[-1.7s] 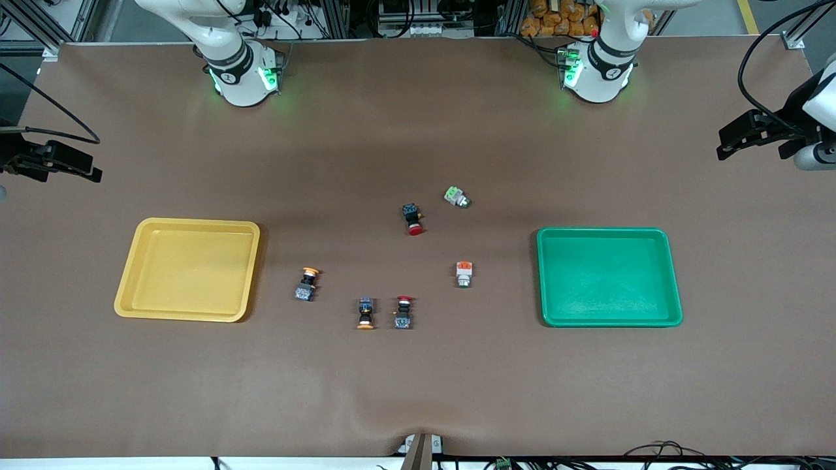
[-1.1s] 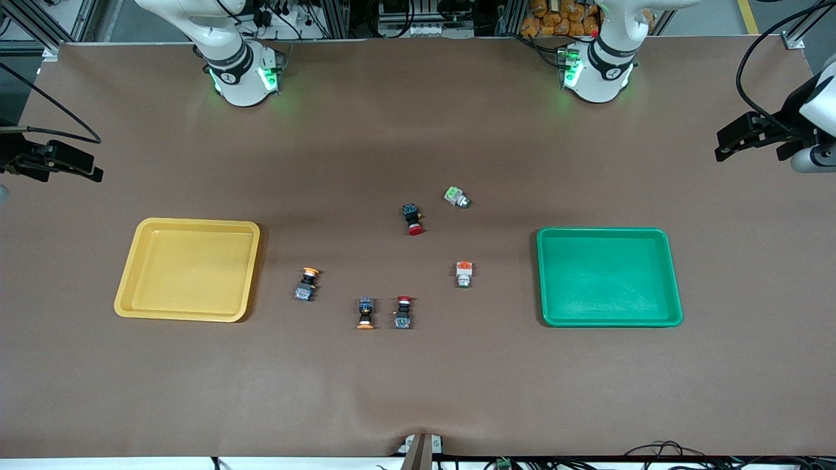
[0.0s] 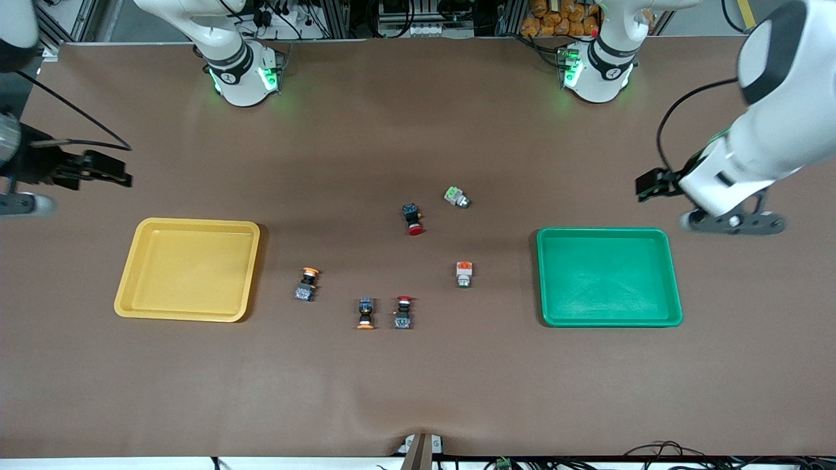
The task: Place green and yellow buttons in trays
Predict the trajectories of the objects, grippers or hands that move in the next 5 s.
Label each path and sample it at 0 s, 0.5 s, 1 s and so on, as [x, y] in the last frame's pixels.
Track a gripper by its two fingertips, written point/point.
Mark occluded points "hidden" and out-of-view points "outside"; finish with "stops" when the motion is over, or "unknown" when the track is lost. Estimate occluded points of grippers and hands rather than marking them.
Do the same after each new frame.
yellow-capped black button: [307, 283] [307, 283] [307, 283] [307, 283] [307, 283] [306, 283] [300, 281] [256, 267] [182, 267] [171, 271] [160, 275]
white button with orange block: [464, 274] [464, 274] [464, 274] [464, 274] hidden hidden hidden hidden hidden hidden [559, 277]
robot's left gripper: [641, 199]/[692, 202] [574, 231]/[620, 233] [518, 263]/[560, 266] [489, 275]/[529, 279] [459, 280]/[496, 284] [451, 276]/[487, 278] [450, 276]/[484, 278] [456, 275]/[472, 276] [468, 280]/[484, 281] [525, 289]/[541, 287] [547, 286]/[563, 283]
robot's right gripper: [82, 185]/[130, 182] [143, 215]/[188, 209] [198, 260]/[238, 260] [273, 283]/[308, 289] [290, 280]/[322, 288] [298, 283]/[315, 288] [294, 283]/[309, 286] [254, 266]/[271, 267] [165, 267]/[184, 265] [130, 267]/[147, 267] [139, 273]/[157, 274]

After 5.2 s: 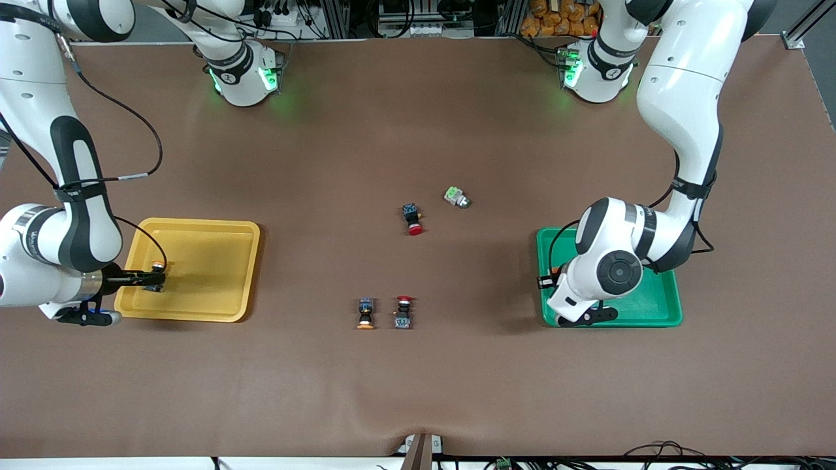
yellow-capped black button: [366, 313] [366, 313] [366, 313] [366, 313] [366, 313] [366, 313] [366, 313] [309, 305] [249, 295] [196, 293] [202, 294]
robot's left gripper: [549, 283]/[565, 280] [559, 282]/[574, 280] [555, 281]/[575, 278] [563, 284]/[599, 278] [548, 273]/[585, 267] [523, 253]/[558, 243] [497, 237]/[529, 223] [464, 218]/[493, 201] [451, 209]/[478, 190] [441, 205]/[466, 187] [446, 207]/[467, 190]
robot's right gripper: [133, 275]/[161, 277] [154, 283]/[189, 283] [220, 281]/[254, 288] [293, 284]/[325, 296] [319, 299]/[353, 306] [346, 305]/[379, 308] [354, 308]/[373, 309] [332, 303]/[345, 305] [247, 286]/[263, 286] [191, 284]/[205, 284] [194, 289]/[207, 288]

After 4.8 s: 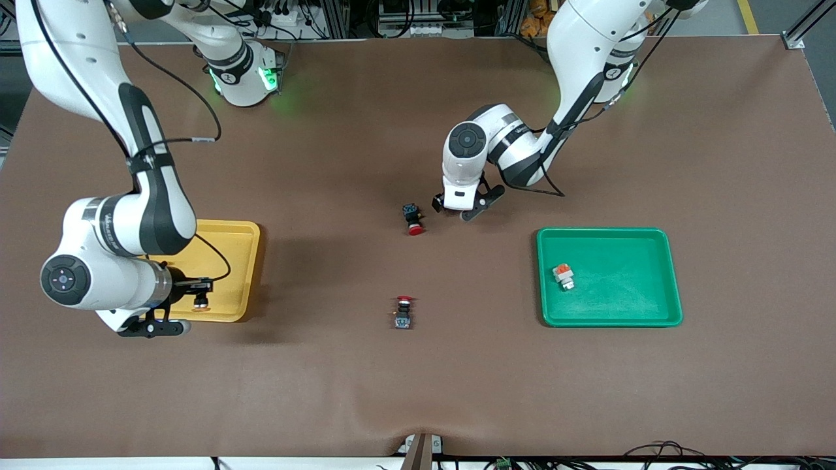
robot's left gripper: [444, 208]/[469, 188] [449, 204]/[461, 195] [459, 218]/[471, 210] [511, 250]/[526, 243] [579, 270]/[595, 265] [602, 279]/[618, 277] [597, 281]/[613, 280] [596, 284]/[621, 283] [605, 302]/[642, 300] [614, 312]/[655, 310] [629, 293]/[675, 290]
robot's right gripper: [196, 288]/[209, 287] [194, 281]/[207, 281] [179, 280]/[211, 280] [139, 261]/[179, 258] [102, 216]/[146, 211] [74, 172]/[122, 168] [47, 138]/[99, 137] [39, 136]/[91, 138] [34, 137]/[86, 139] [41, 139]/[92, 140] [46, 139]/[97, 138]

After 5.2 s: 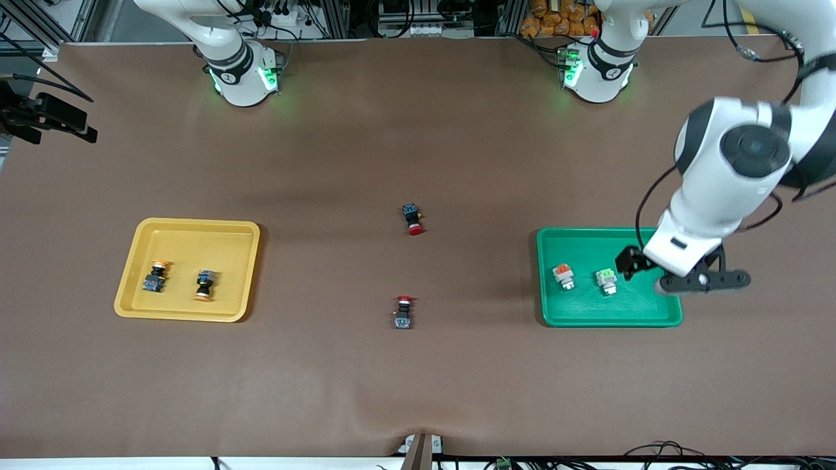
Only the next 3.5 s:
robot's left gripper: [628, 278]/[676, 274] [651, 221]/[703, 215] [684, 169]/[739, 163] [708, 171]/[766, 173] [734, 162]/[795, 164] [737, 152]/[797, 153] [733, 155]/[791, 153] [722, 158]/[777, 157]
robot's right gripper: [43, 139]/[94, 137] [39, 141]/[91, 138] [33, 144]/[86, 142] [33, 145]/[86, 143] [32, 145]/[86, 144] [31, 154]/[85, 152] stops

